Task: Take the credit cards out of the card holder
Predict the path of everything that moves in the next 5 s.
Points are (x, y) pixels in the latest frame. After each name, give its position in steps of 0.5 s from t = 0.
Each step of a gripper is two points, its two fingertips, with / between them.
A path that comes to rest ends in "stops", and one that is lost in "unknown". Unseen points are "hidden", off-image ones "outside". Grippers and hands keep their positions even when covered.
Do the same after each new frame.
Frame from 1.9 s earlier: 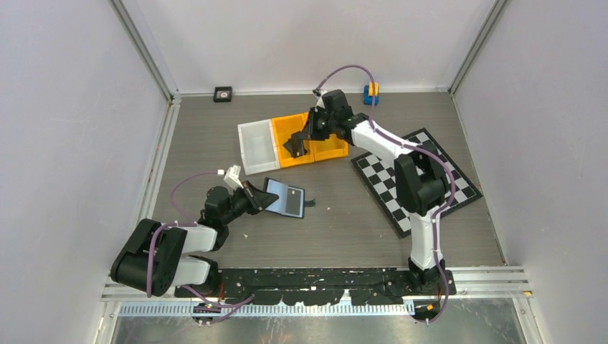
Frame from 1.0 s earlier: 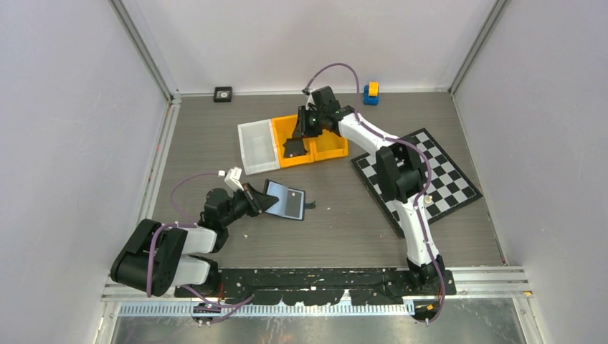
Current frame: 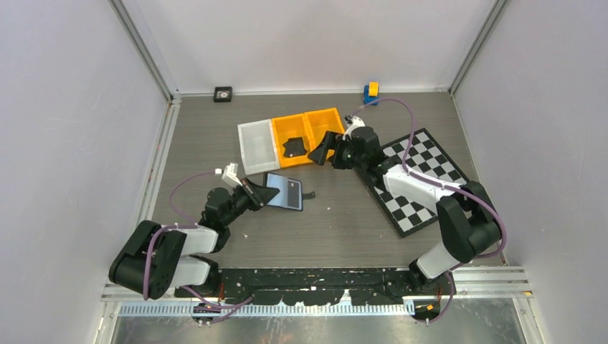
black card holder with blue sleeves: (284, 191) (284, 189) (295, 194) (298, 196) (292, 195) (287, 195) (287, 197) (288, 198) (288, 200) stops
dark grey credit card: (294, 194) (294, 192) (304, 198) (308, 199) (301, 197) (296, 197) (296, 199) stops
robot's left gripper: (277, 189)/(277, 189) (279, 187)/(279, 187) (290, 192)/(291, 191) (294, 194)/(295, 194) (285, 192)/(286, 192) (281, 195)/(282, 195) (281, 195)/(282, 195) (280, 196)/(281, 196) (279, 200)/(280, 200) (266, 199)/(285, 196) (268, 201)/(287, 198)
robot's right gripper: (309, 157)/(328, 159) (313, 179)/(329, 179) (308, 178)/(325, 177) (312, 184)/(330, 182) (330, 190)/(347, 189) (322, 194)/(336, 192) (313, 199)/(322, 197) (316, 197)/(316, 197) stops

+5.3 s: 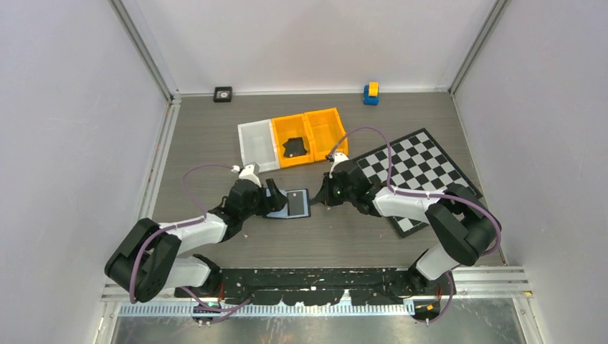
black card holder with blue sleeves: (289, 203) (289, 202) (286, 204) (289, 199) (293, 193) (296, 189) (296, 187) (296, 186) (300, 186) (309, 184) (311, 184)
dark grey credit card: (295, 203) (295, 202) (292, 204) (296, 200) (303, 194) (306, 190) (307, 187) (306, 186) (310, 186) (317, 184) (318, 184)
robot's left gripper: (269, 202)/(286, 198) (275, 201)/(278, 200) (273, 201)/(275, 201) (278, 196)/(280, 196) (283, 190)/(285, 190) (286, 186)/(287, 186) (286, 184)/(287, 184) (286, 183)/(287, 183) (270, 188)/(278, 187) (251, 189)/(271, 187) (281, 201)/(292, 201)
robot's right gripper: (318, 198)/(318, 198) (317, 198)/(317, 198) (318, 196)/(320, 195) (316, 191)/(333, 188) (319, 181)/(335, 181) (314, 183)/(325, 183) (312, 186)/(319, 185) (313, 187)/(314, 187) (315, 187)/(316, 187) (322, 186)/(323, 186) (323, 186)/(324, 187)

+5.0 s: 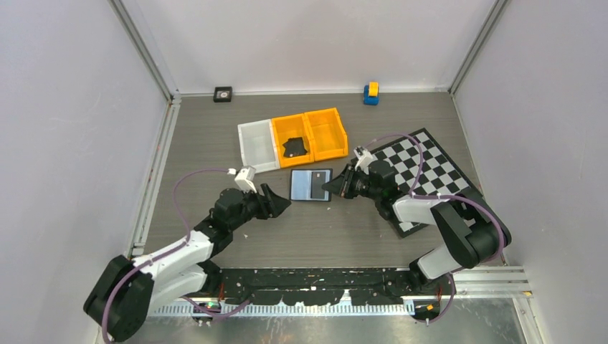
robot's left gripper: (278, 201)/(289, 201) (293, 197)/(303, 197) (291, 195)/(307, 194) (286, 190)/(303, 185) (297, 192)/(309, 193) (296, 191)/(304, 192) (299, 190)/(304, 190) (300, 185)/(303, 185) (304, 191)/(306, 191) (306, 187)/(307, 187) (301, 185)/(302, 185)

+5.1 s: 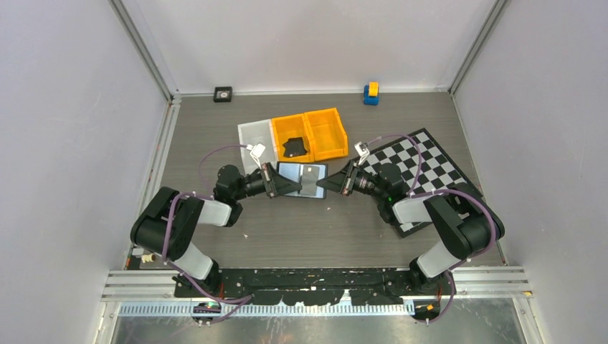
black card holder with blue sleeves: (302, 180) (304, 179) (304, 181) (302, 182) (301, 183) (301, 183) (304, 183) (316, 185) stops
dark grey credit card: (310, 180) (305, 178) (312, 181) (311, 182) (309, 183) (307, 183) (296, 179) (296, 161) (294, 140) (293, 138) (293, 144)
robot's left gripper: (300, 185)/(301, 185) (297, 183)/(297, 183) (305, 186)/(305, 186) (304, 186)/(304, 185) (302, 186)/(302, 186) (298, 186)/(298, 186) (290, 183)/(290, 183) (289, 165)/(289, 165) (288, 144)/(288, 144) (291, 140)/(291, 140) (287, 137)/(292, 135)
robot's right gripper: (318, 181)/(319, 182) (319, 180)/(320, 180) (318, 181)/(318, 181) (316, 183)/(317, 183) (315, 183)/(315, 183) (315, 183)/(315, 184) (318, 181)/(318, 182) (327, 185)/(328, 185) (329, 187)/(330, 187) (328, 183)/(329, 183) (327, 181)/(328, 181)

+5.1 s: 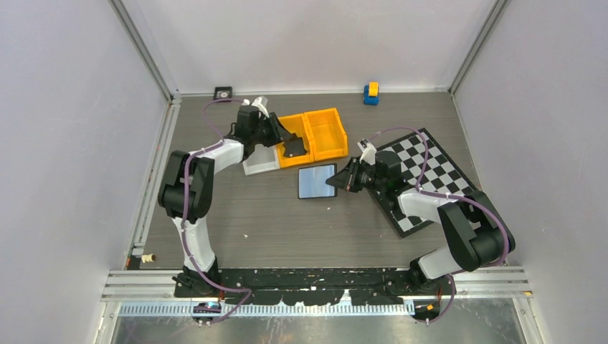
black card holder with blue sleeves: (317, 181) (318, 180) (319, 181) (321, 176) (324, 170) (322, 172) (316, 178) (312, 184) (309, 184) stops
robot's left gripper: (287, 138)/(292, 136) (277, 153)/(289, 151) (272, 180)/(288, 179) (281, 178)/(290, 178) (284, 173)/(289, 176) (292, 176)/(295, 182) (294, 178)/(294, 180) (294, 181)/(295, 182) stops
robot's right gripper: (327, 181)/(328, 181) (327, 179)/(328, 180) (328, 182)/(329, 182) (333, 177)/(333, 177) (338, 172)/(339, 172) (333, 182)/(333, 182) (327, 183)/(328, 183) (323, 185)/(324, 185) (312, 185)/(314, 185) (298, 190)/(308, 190) (295, 192)/(300, 192)

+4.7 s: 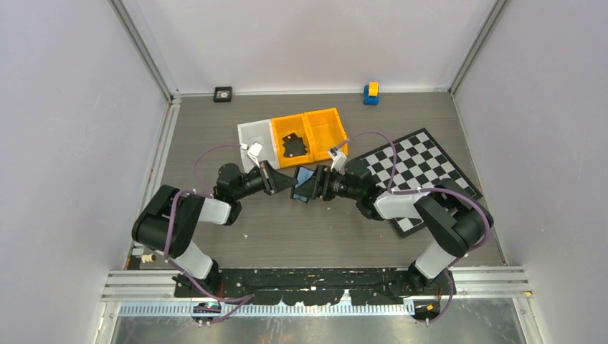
robot's right gripper: (295, 191)/(305, 191) (295, 192)/(300, 192) (300, 194)/(307, 194) (306, 190)/(312, 191) (309, 190)/(324, 192) (306, 192)/(320, 194) (302, 191)/(315, 193) (306, 192)/(310, 193) (304, 193)/(312, 195) (308, 190)/(320, 192) (314, 193)/(316, 193)

